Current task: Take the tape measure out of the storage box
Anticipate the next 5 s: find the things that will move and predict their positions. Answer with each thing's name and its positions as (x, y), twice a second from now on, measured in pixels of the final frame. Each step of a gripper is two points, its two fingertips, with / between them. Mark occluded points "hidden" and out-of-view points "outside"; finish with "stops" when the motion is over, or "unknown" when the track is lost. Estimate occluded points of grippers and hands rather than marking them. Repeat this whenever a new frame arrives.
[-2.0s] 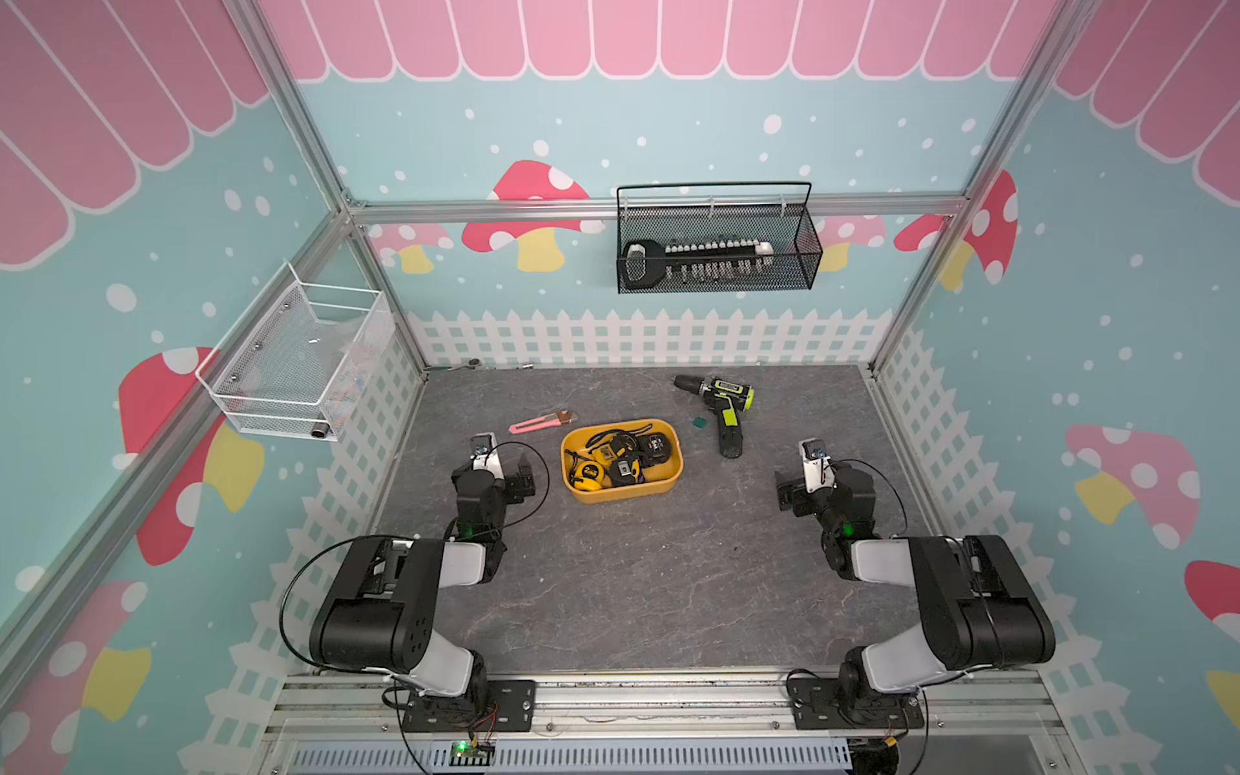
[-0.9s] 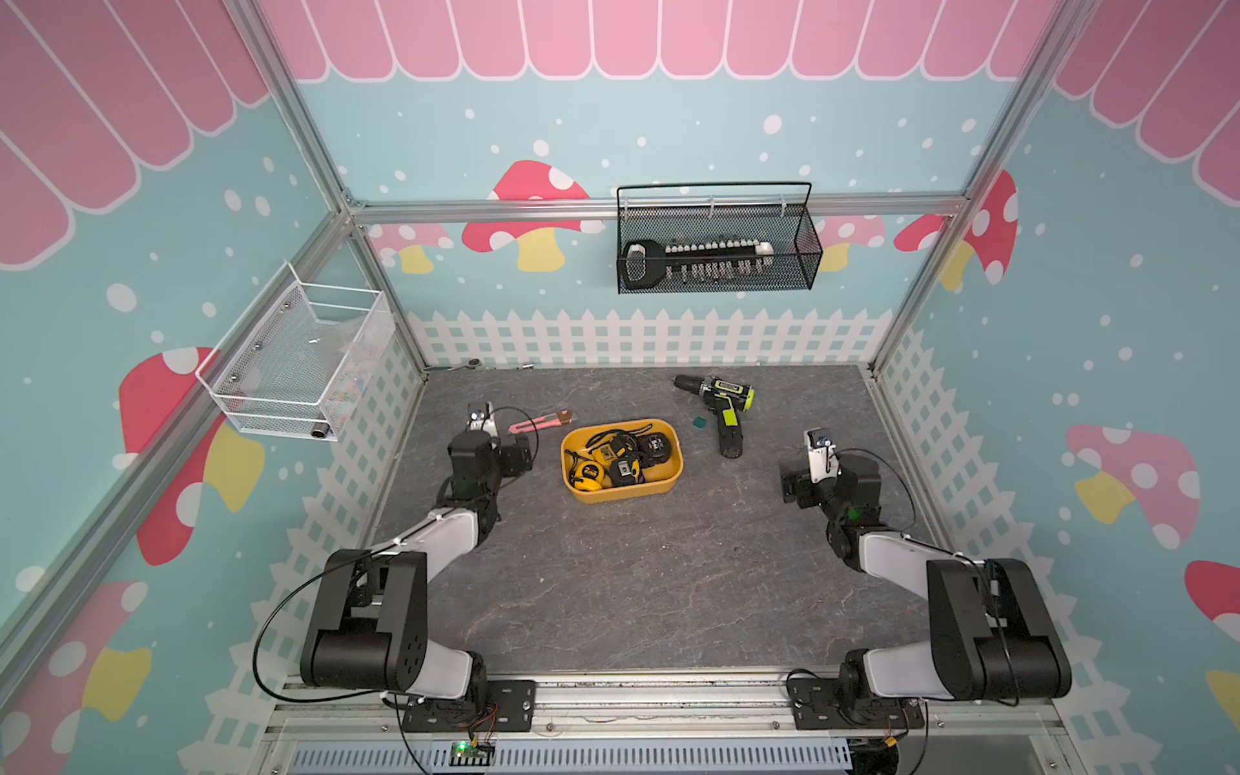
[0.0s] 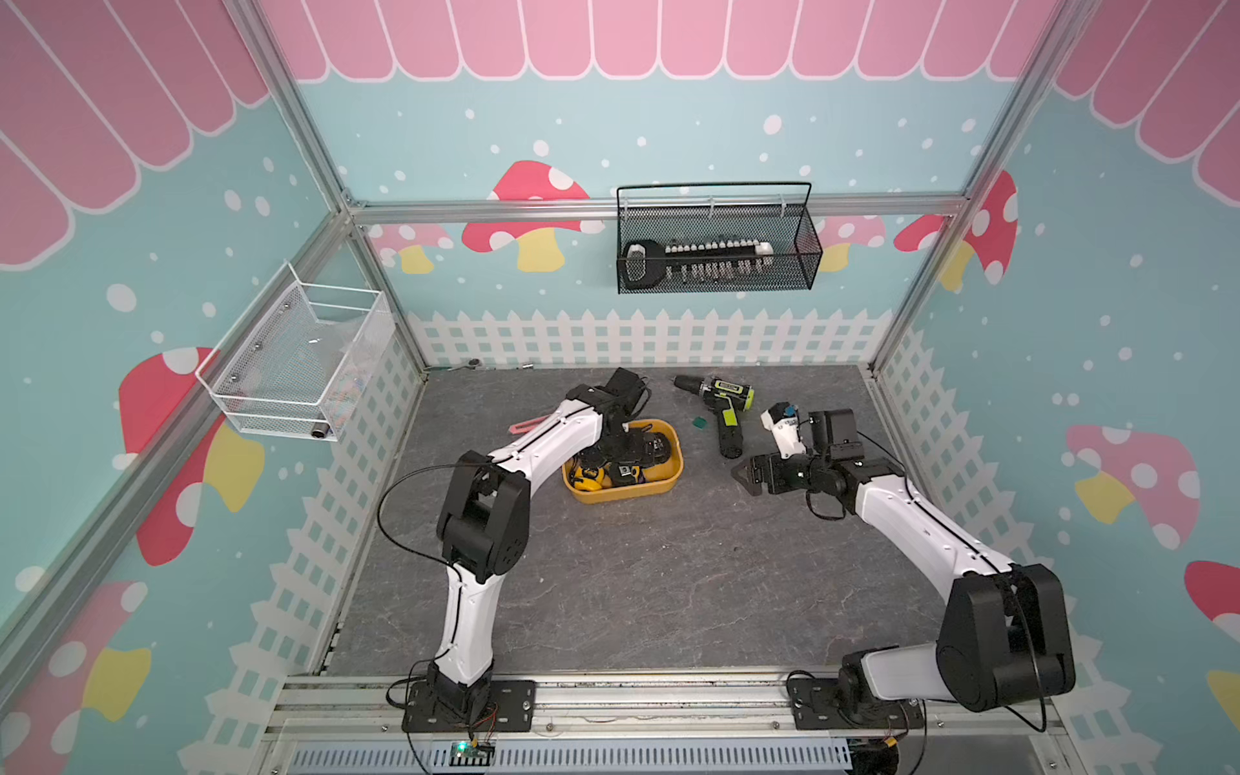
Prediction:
black tape measure with yellow button: (622, 469) (622, 469) (625, 445) (636, 439) (652, 444) (685, 447) (778, 460) (773, 495) stops
robot's left gripper: (602, 464)/(646, 462) (609, 474)/(643, 473) (617, 457)/(644, 453) (630, 445)/(655, 429) (643, 455)/(666, 438) (629, 443)/(670, 422) (603, 451)/(647, 449) (601, 443)/(645, 443) (599, 449)/(640, 443) (619, 445)/(640, 440) (627, 450)/(640, 446)
robot's right gripper: (732, 472)/(769, 465) (730, 476)/(767, 469) (708, 492)/(738, 484) (661, 474)/(685, 464) (642, 449)/(656, 445) (663, 451)/(672, 451) (774, 461)/(783, 467) (761, 488)/(778, 504) (794, 456)/(830, 471) (789, 477)/(823, 493) (762, 477)/(791, 485)

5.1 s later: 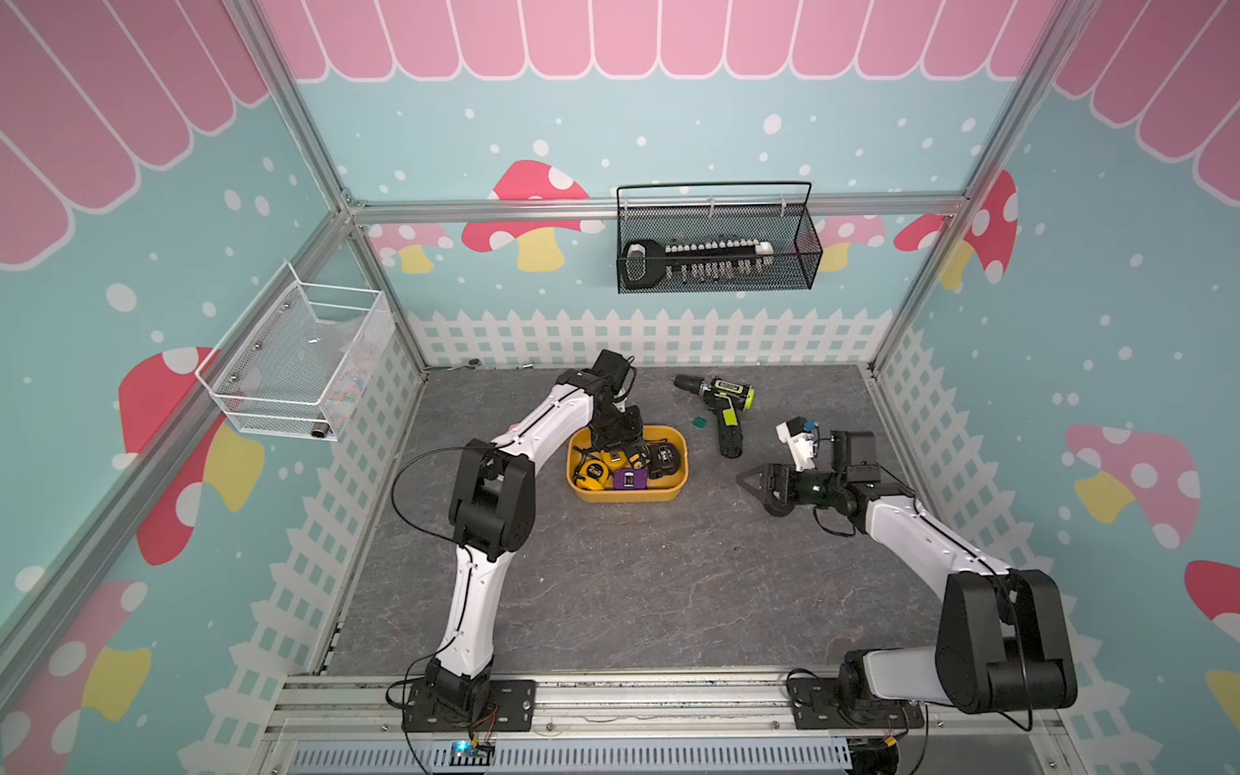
black and yellow tape measure: (626, 449) (644, 449) (655, 454) (660, 457) (695, 474) (768, 513) (768, 533) (761, 535) stops
robot's left gripper: (629, 449)/(643, 444) (636, 443)/(649, 438) (651, 452)/(664, 448) (649, 450)/(662, 446) (614, 423)/(658, 418) (639, 445)/(680, 449) (645, 445)/(687, 448) (636, 450)/(679, 449) (638, 457)/(680, 453) (641, 463)/(679, 461) (647, 462)/(674, 460)
robot's right gripper: (737, 479)/(764, 480) (666, 476)/(687, 461) (642, 456)/(661, 439) (640, 456)/(653, 445) (688, 461)/(707, 458) (753, 511)/(780, 511) (748, 529)/(775, 530) (742, 528)/(769, 528) (735, 521)/(778, 519) (736, 513)/(779, 512) (726, 510)/(766, 507)

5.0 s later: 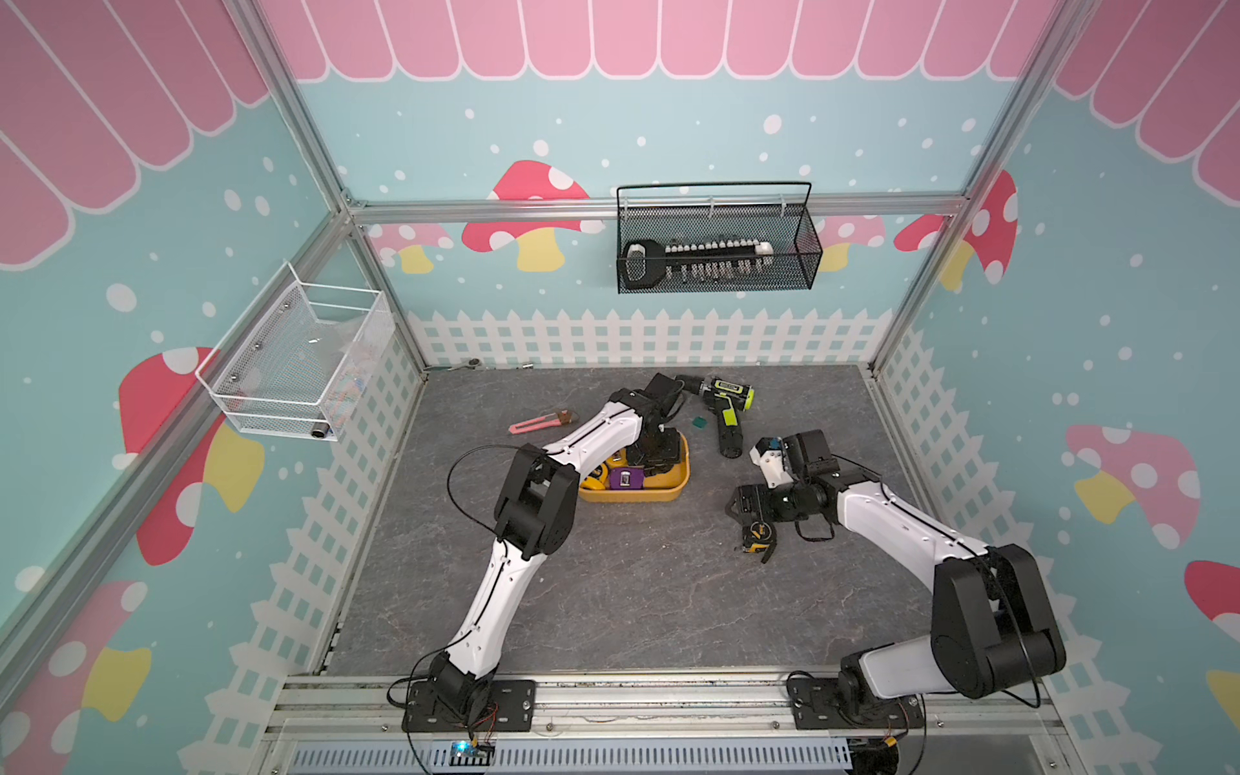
large black tape measure: (659, 451) (642, 425) (647, 438) (657, 443) (689, 457) (718, 475) (710, 499) stops
robot's left gripper: (647, 462)/(674, 460) (639, 432)/(664, 420) (643, 453)/(667, 437) (642, 446)/(665, 430) (606, 427)/(651, 418) (599, 451)/(642, 456) (601, 445)/(643, 455) (600, 456)/(640, 468) (613, 458)/(636, 465) (619, 431)/(645, 430) (631, 465)/(655, 453)
robot's right gripper: (726, 510)/(766, 507) (675, 475)/(701, 472) (644, 449)/(657, 448) (645, 444)/(653, 444) (695, 464)/(704, 468) (711, 491)/(720, 496) (709, 503)/(730, 512) (731, 475)/(763, 476) (732, 483)/(764, 484) (708, 489)/(733, 488) (649, 470)/(672, 465)

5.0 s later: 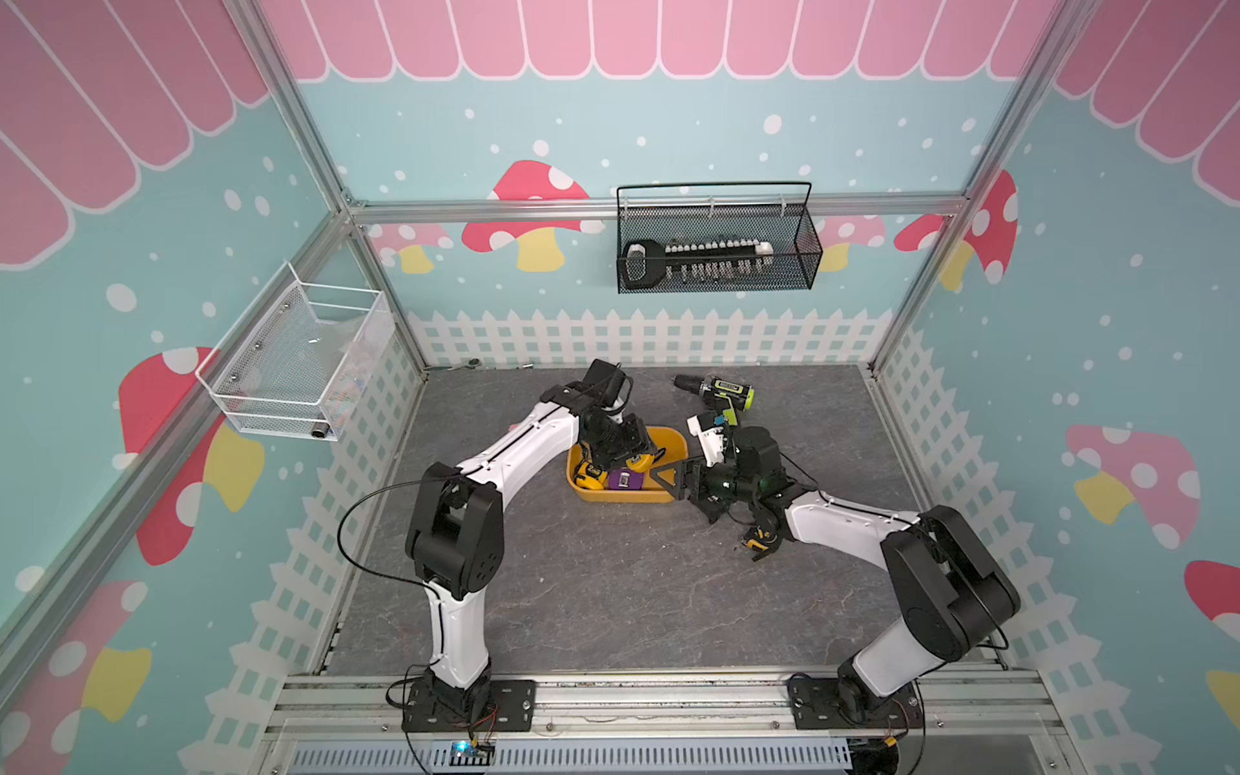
yellow storage box: (628, 463) (628, 463) (628, 463) (628, 463) (628, 463) (628, 463) (627, 463) (626, 463) (602, 453) stops
small yellow tape measure: (639, 461) (649, 459) (672, 457) (750, 467) (736, 485) (728, 471) (728, 471) (728, 471) (728, 471) (728, 471) hidden
purple tape measure: (624, 479) (624, 479) (624, 479) (624, 479) (624, 479) (624, 479) (623, 478) (620, 477) (598, 462) (597, 451) (603, 444)
yellow tape measure with black label: (591, 473) (591, 473) (591, 473) (591, 473) (591, 473) (591, 473) (591, 473) (589, 473) (566, 468) stops
robot's left gripper: (631, 463)/(654, 452) (640, 458)/(662, 444) (611, 443)/(654, 430) (582, 472)/(627, 478) (580, 470)/(623, 480) (597, 456)/(640, 470) (613, 472)/(652, 490) (611, 474)/(640, 487) (582, 460)/(611, 466) (584, 441)/(614, 444) (589, 437)/(619, 432)
robot's right gripper: (651, 472)/(674, 467) (638, 453)/(649, 451) (667, 462)/(674, 463) (743, 470)/(751, 474) (733, 487)/(741, 492) (734, 466)/(765, 475) (747, 461)/(781, 466) (746, 469)/(781, 474) (746, 470)/(781, 475) (737, 471)/(768, 477) (674, 475)/(697, 475)

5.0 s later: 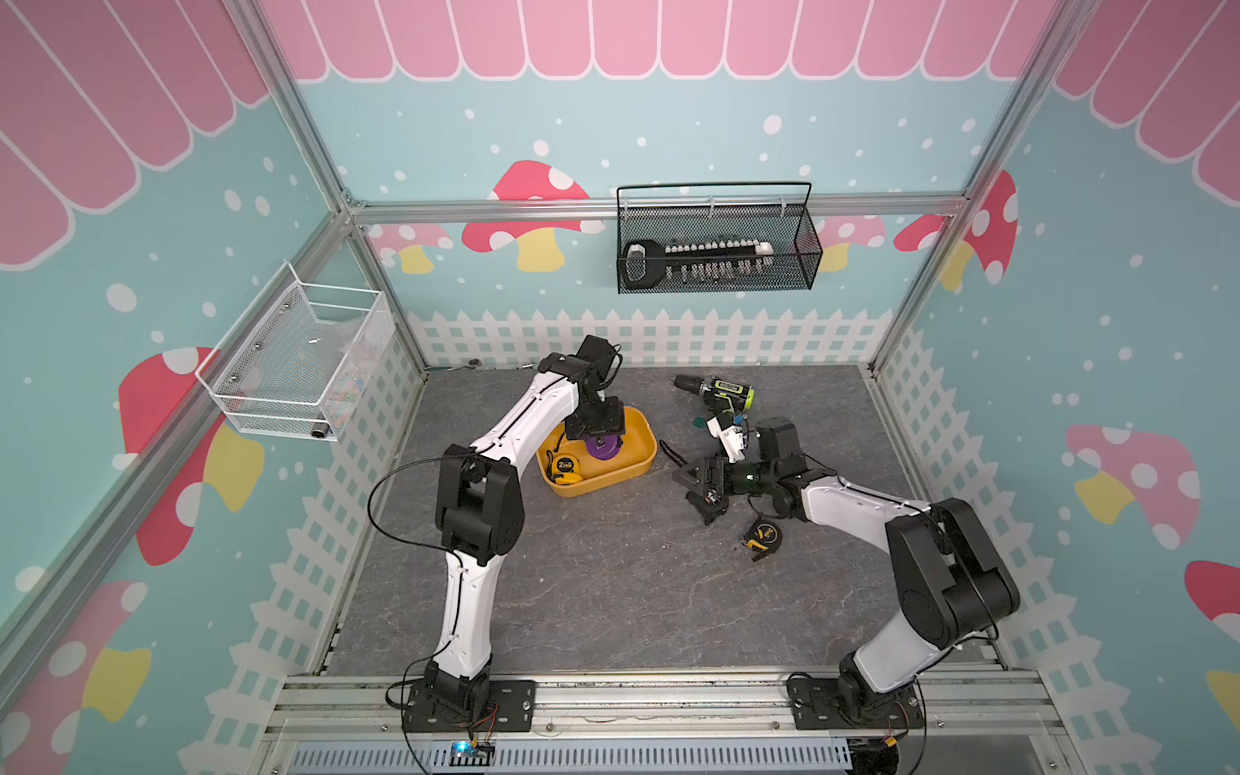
purple tape measure: (603, 444) (620, 455) (628, 459) (664, 477) (674, 530) (680, 558) stops
yellow tape measure with black label: (562, 467) (562, 467) (562, 467) (562, 467) (563, 467) (566, 467) (567, 466) (570, 463) (570, 459) (574, 458) (587, 454)
robot's left gripper: (589, 437)/(619, 432) (607, 453)/(635, 441) (611, 457)/(646, 441) (571, 447)/(618, 445) (557, 465)/(601, 473) (556, 467)/(598, 476) (557, 465)/(598, 476) (584, 452)/(625, 464) (573, 452)/(615, 459) (585, 454)/(620, 461) (586, 457)/(614, 462)
robot's right gripper: (674, 475)/(697, 475) (623, 462)/(644, 458) (625, 451)/(632, 450) (665, 469)/(671, 472) (673, 542)/(681, 544) (672, 547)/(695, 547) (677, 514)/(704, 505) stops

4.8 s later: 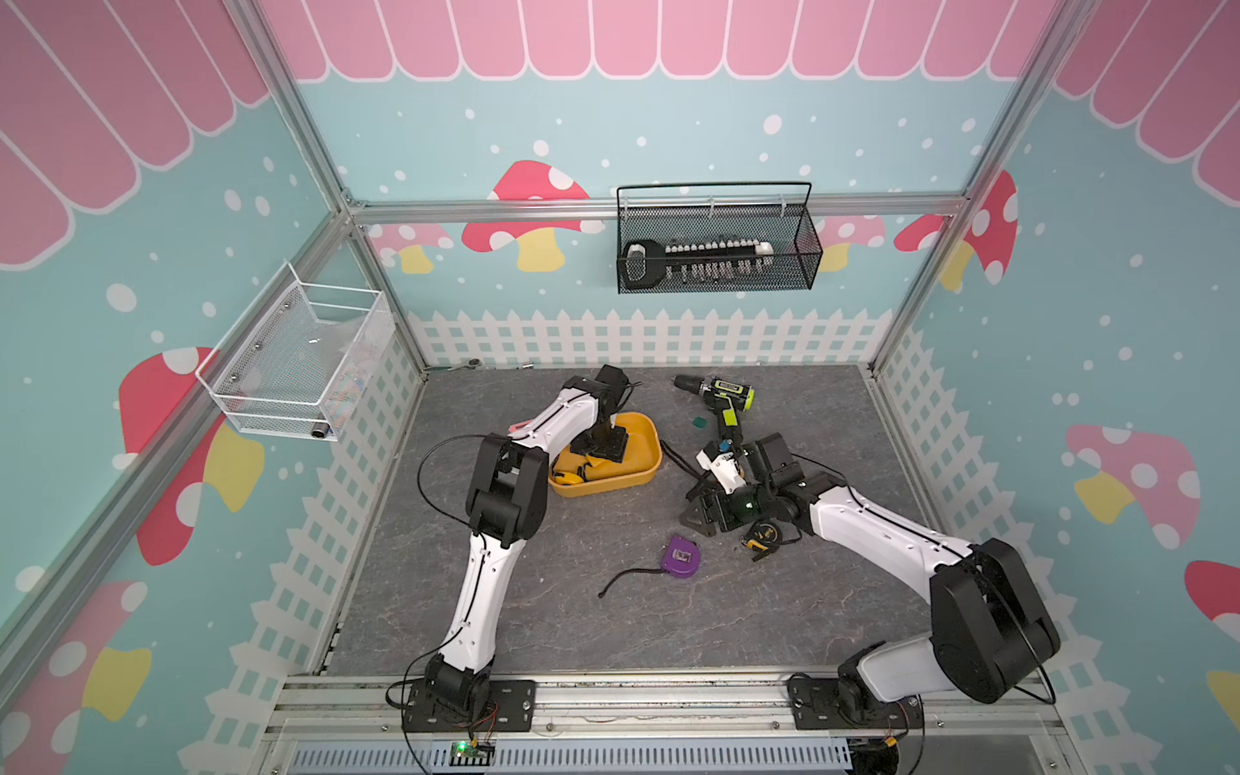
yellow tape measure with black label: (579, 455) (602, 451) (624, 448) (646, 453) (666, 453) (711, 513) (717, 545) stops
robot's left gripper: (588, 455)/(616, 460) (590, 430)/(620, 427) (618, 454)/(645, 441) (638, 453)/(664, 439) (609, 448)/(652, 436) (564, 473)/(610, 474) (557, 482)/(603, 481) (565, 481)/(608, 481) (574, 484)/(610, 486) (576, 485)/(615, 489) (585, 482)/(609, 485)
robot's right gripper: (680, 520)/(708, 510) (664, 497)/(688, 490) (636, 461)/(653, 457) (633, 450)/(641, 449) (657, 457)/(663, 457) (705, 536)/(713, 538) (704, 551)/(724, 556) (713, 515)/(740, 512) stops

